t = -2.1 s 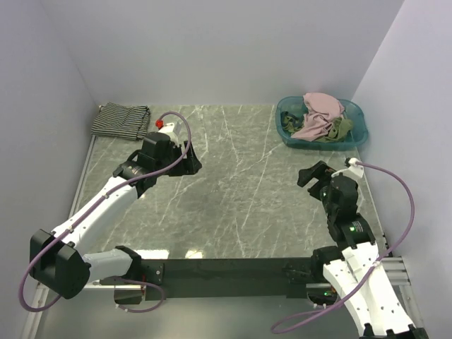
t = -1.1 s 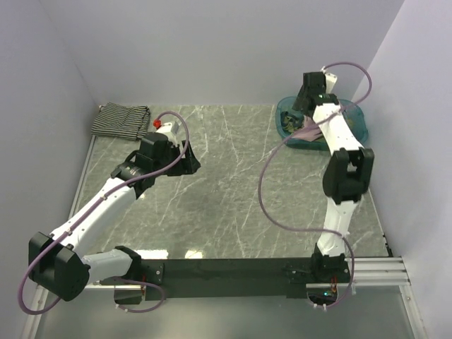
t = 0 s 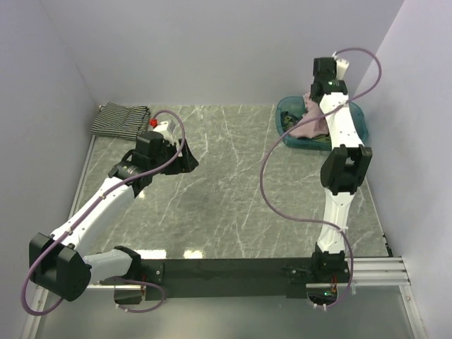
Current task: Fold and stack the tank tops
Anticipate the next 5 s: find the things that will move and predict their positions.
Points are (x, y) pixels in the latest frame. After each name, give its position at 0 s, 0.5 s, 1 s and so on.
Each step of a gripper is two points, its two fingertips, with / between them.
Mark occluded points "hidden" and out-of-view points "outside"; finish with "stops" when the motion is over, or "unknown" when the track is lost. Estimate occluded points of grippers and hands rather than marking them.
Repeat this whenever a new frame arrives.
pink tank top: (317, 116) (276, 73) (253, 170) (249, 204) (249, 204) (245, 195) (232, 170) (237, 167) (237, 167) (237, 167) (222, 172)
robot's left gripper: (181, 165)/(198, 163) (175, 151)/(192, 148) (168, 153)/(185, 147) (193, 210)/(205, 204) (204, 218)/(215, 211) (210, 214)/(211, 214) (164, 150)/(164, 150) (163, 150)/(176, 138) (201, 186)/(209, 181) (204, 186)/(212, 181) (193, 174)/(193, 174)
robot's right gripper: (321, 100)/(321, 100) (313, 29)/(313, 29) (264, 153)/(276, 158) (245, 183)/(255, 184) (224, 203)/(237, 200) (242, 199)/(242, 199) (285, 168)/(285, 168) (275, 179)/(282, 180) (272, 178)/(282, 180) (277, 180)/(288, 183) (285, 190)/(297, 195)

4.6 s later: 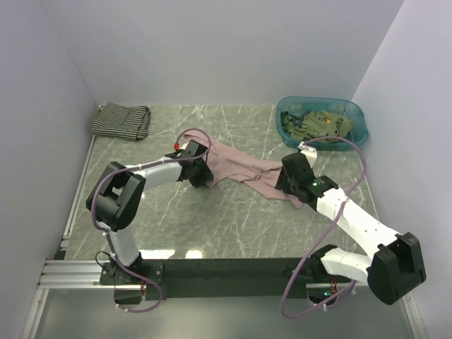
pink tank top: (237, 167) (216, 174) (206, 181) (204, 183) (204, 183) (205, 176) (205, 167) stops
robot's left gripper: (206, 184)/(212, 180) (167, 161)/(167, 161) (140, 185)/(140, 185) (132, 191)/(132, 191) (129, 189)/(129, 189) (132, 187)/(132, 187) (137, 192)/(137, 192) stops
robot's right gripper: (280, 183)/(291, 186) (285, 192)/(297, 197) (274, 191)/(286, 196) (257, 164)/(266, 167) (259, 166)/(261, 166) (263, 142)/(263, 142) (267, 132)/(278, 135) (256, 191)/(263, 192) (254, 202)/(262, 203) stops

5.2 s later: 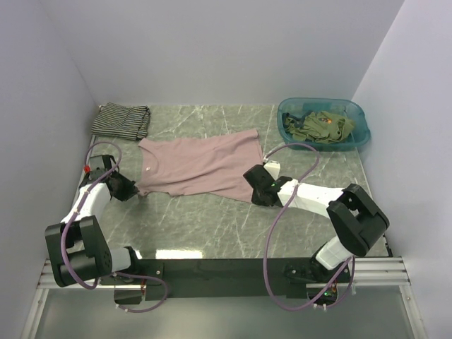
pink tank top: (206, 167) (206, 167) (210, 176) (211, 179) (211, 179) (211, 179) (210, 181) (210, 198) stops
robot's left gripper: (137, 191)/(137, 191) (134, 186)/(134, 186) (132, 197)/(135, 193) (144, 188)/(156, 176) (182, 224)/(194, 216) (186, 216)/(187, 215) (181, 219)/(181, 219) (180, 238)/(180, 238) (178, 184)/(185, 179) (188, 189)/(191, 187) (183, 209)/(187, 206)
robot's right gripper: (258, 199)/(259, 200) (269, 191)/(269, 191) (279, 211)/(279, 211) (276, 215)/(276, 215) (275, 214)/(275, 214) (275, 214)/(275, 214) (271, 220)/(271, 220) (263, 246)/(266, 246) (267, 169)/(278, 174) (266, 151)/(275, 155) (265, 156)/(268, 157)

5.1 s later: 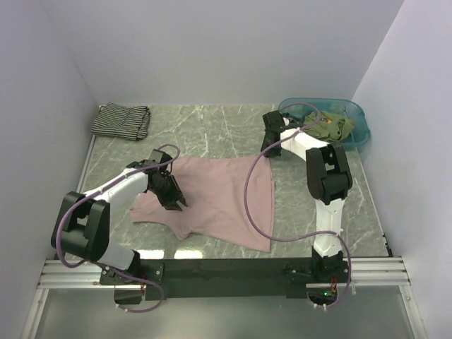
pink tank top: (210, 198) (215, 194) (220, 192) (220, 192) (220, 192) (220, 192) (219, 193) (215, 202) (214, 203) (214, 203) (212, 191)
robot's left gripper: (182, 209)/(187, 206) (180, 221)/(183, 220) (185, 226)/(189, 223) (185, 228)/(191, 226) (187, 227)/(193, 226) (192, 229)/(195, 229) (193, 231)/(193, 231) (188, 243)/(188, 243) (200, 208)/(209, 207) (206, 176)/(213, 173) (197, 158)/(203, 154)
robot's right gripper: (266, 156)/(266, 156) (273, 147)/(273, 147) (275, 141)/(275, 141) (273, 141)/(273, 141) (273, 141)/(273, 141) (272, 139)/(272, 139) (275, 137)/(275, 137) (274, 142)/(281, 143) (274, 155)/(284, 158) (267, 213)/(276, 216) (268, 227)/(277, 230)

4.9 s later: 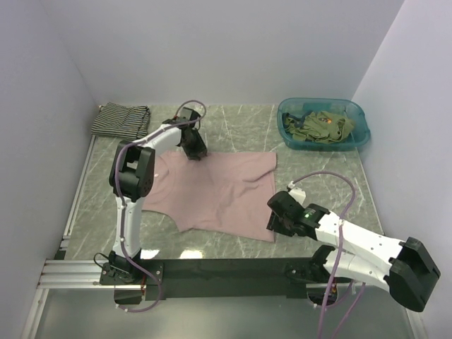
pink tank top: (213, 192) (206, 184) (206, 184) (208, 185) (210, 186) (210, 186) (210, 182) (210, 180) stops
robot's left gripper: (199, 159)/(205, 155) (190, 153)/(197, 148) (175, 162)/(188, 153) (165, 209)/(179, 201) (172, 230)/(184, 225) (180, 228)/(188, 224) (182, 220)/(182, 220) (188, 195)/(188, 195) (192, 184)/(192, 184) (185, 177)/(193, 174) (169, 139)/(176, 134)
robot's right gripper: (268, 226)/(277, 229) (263, 228)/(273, 231) (267, 228)/(268, 229) (272, 229)/(272, 229) (274, 230)/(274, 230) (275, 228)/(275, 228) (274, 223)/(274, 223) (275, 201)/(275, 201) (273, 191)/(273, 191) (269, 182)/(277, 185) (262, 155)/(270, 157)

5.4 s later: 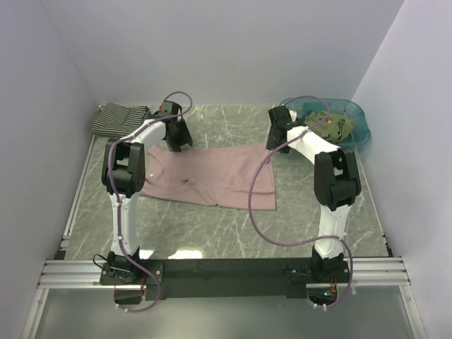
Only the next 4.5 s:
pink tank top: (211, 177) (211, 177) (211, 180) (210, 178) (210, 178) (210, 178) (207, 178) (202, 179) stops
robot's left gripper: (182, 150)/(192, 145) (186, 148)/(189, 147) (179, 161)/(179, 161) (186, 144)/(186, 144) (181, 142)/(191, 136) (162, 160)/(168, 152) (162, 194)/(166, 186) (151, 197)/(154, 189) stops
robot's right gripper: (271, 150)/(280, 152) (267, 149)/(275, 151) (264, 162)/(267, 162) (267, 162)/(272, 163) (264, 150)/(272, 152) (242, 150)/(250, 151) (252, 154)/(258, 154) (261, 152)/(268, 153) (258, 154)/(265, 156) (253, 147)/(260, 149)

